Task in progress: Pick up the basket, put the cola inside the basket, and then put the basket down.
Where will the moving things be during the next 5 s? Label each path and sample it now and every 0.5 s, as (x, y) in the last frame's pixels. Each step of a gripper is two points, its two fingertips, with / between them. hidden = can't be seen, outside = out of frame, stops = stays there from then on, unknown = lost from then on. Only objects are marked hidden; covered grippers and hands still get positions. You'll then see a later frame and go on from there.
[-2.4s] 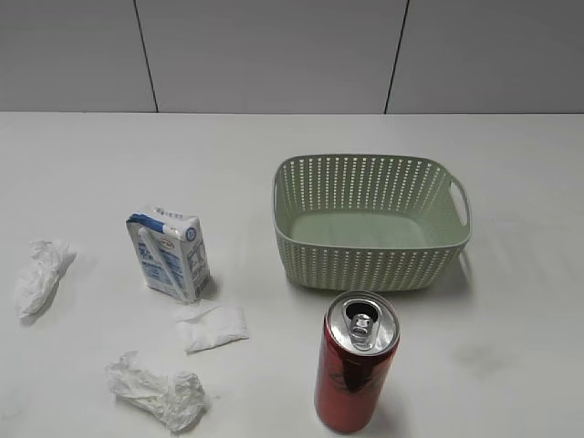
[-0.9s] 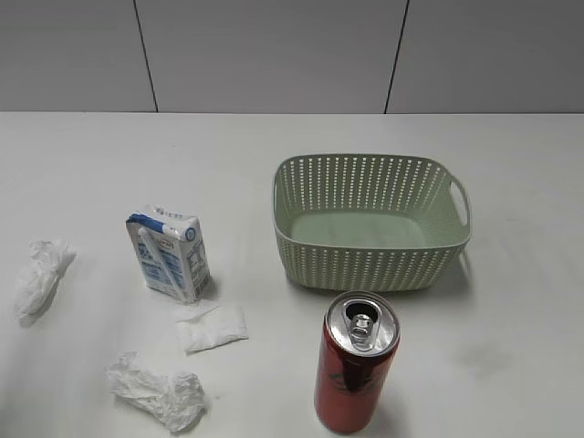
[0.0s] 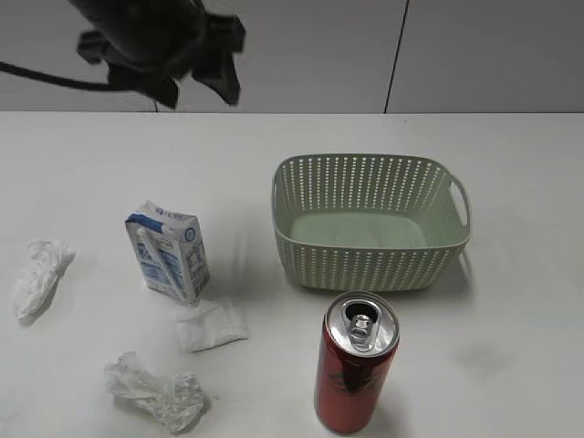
green perforated basket: (371, 222) (371, 222) (371, 222) (371, 222) (371, 223) (340, 185) (315, 168) (311, 170) stops
red cola can: (356, 361) (356, 361) (356, 361) (356, 361) (356, 361) (356, 361) (356, 361) (356, 361) (356, 361) (358, 361) (380, 275)
robot's left gripper: (204, 112)/(256, 107) (256, 214)/(305, 210) (277, 220)/(324, 216) (289, 207)/(325, 203) (291, 226)/(318, 224) (288, 187)/(288, 187) (247, 175)/(247, 175) (247, 175)/(247, 175) (247, 174)/(247, 174) (247, 174)/(247, 174) (242, 172)/(242, 172)
robot's right gripper: outside outside outside outside outside outside outside (391, 323)/(451, 270) (317, 347)/(387, 312) (326, 390)/(380, 363) (353, 292)/(411, 264)

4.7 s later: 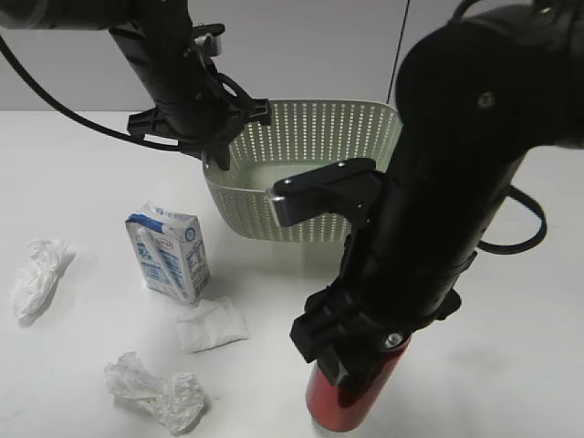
green perforated basket: (309, 171) (312, 177) (317, 182) (318, 184) (318, 187) (323, 180) (323, 204) stops
red cola can: (360, 361) (399, 193) (401, 126) (384, 161) (381, 179) (383, 167) (379, 195) stops
robot's left gripper: (245, 173)/(245, 173) (243, 173)/(243, 173) (254, 178)/(254, 178) (248, 175)/(248, 175) (254, 181)/(254, 181) (257, 187)/(257, 187) (257, 212)/(268, 209) (217, 165)/(271, 154) (111, 96)/(166, 91) (12, 86)/(72, 102) outside
robot's right gripper: (326, 374)/(382, 347) (381, 205)/(442, 178) (390, 96)/(442, 80) (340, 180)/(390, 157) (370, 61)/(429, 42) outside outside outside outside stops

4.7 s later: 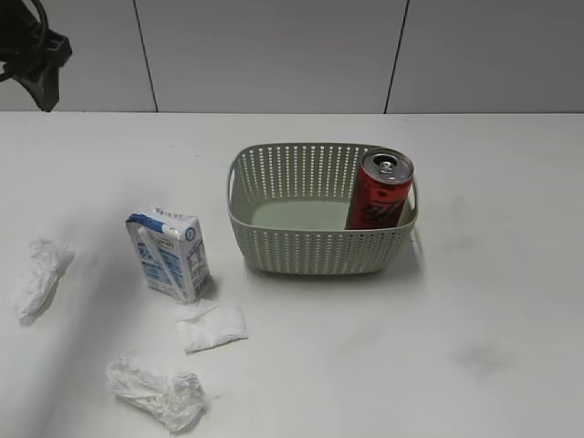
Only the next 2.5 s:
robot's left gripper: (7, 90)/(64, 106) outside outside outside stops

